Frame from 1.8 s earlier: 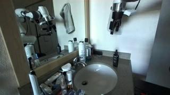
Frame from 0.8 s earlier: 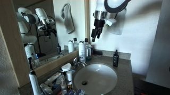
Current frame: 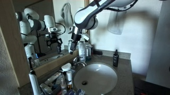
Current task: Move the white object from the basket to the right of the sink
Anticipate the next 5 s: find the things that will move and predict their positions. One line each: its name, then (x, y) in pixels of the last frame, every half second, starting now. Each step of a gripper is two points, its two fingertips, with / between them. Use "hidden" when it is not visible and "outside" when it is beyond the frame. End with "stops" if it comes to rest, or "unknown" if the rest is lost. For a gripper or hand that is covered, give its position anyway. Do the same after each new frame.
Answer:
small white case: (66, 67) (66, 67) (66, 67) (66, 67) (66, 67) (67, 67) (67, 67) (67, 65) (67, 62) (69, 58) (75, 53)
gripper: (74, 50)/(72, 54) (70, 53)/(71, 55) (68, 57)/(72, 61) (67, 60)/(70, 64) (67, 62)/(71, 67) (67, 63)/(70, 69) (67, 65)/(70, 70) (66, 65)/(69, 70) (67, 62)/(69, 66) (69, 57)/(70, 61) (75, 52)/(76, 56)

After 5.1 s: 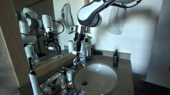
small white case: (76, 53) (87, 51) (97, 50) (106, 49) (106, 49) (104, 52) (103, 55) (103, 58) (102, 59) stops
gray hand towel: (117, 16) (117, 16) (117, 16) (117, 16) (117, 16) (117, 16) (117, 16) (117, 16) (117, 16) (116, 16) (116, 13)
gripper: (77, 52)/(77, 55) (92, 51)/(92, 54) (102, 50)/(102, 53) (107, 48)/(106, 51) (106, 48)/(105, 51) (105, 50)/(103, 53) (104, 53)/(103, 56) (104, 56)/(102, 59) (104, 55)/(101, 59) (100, 49)/(97, 52) (93, 40)/(90, 43)

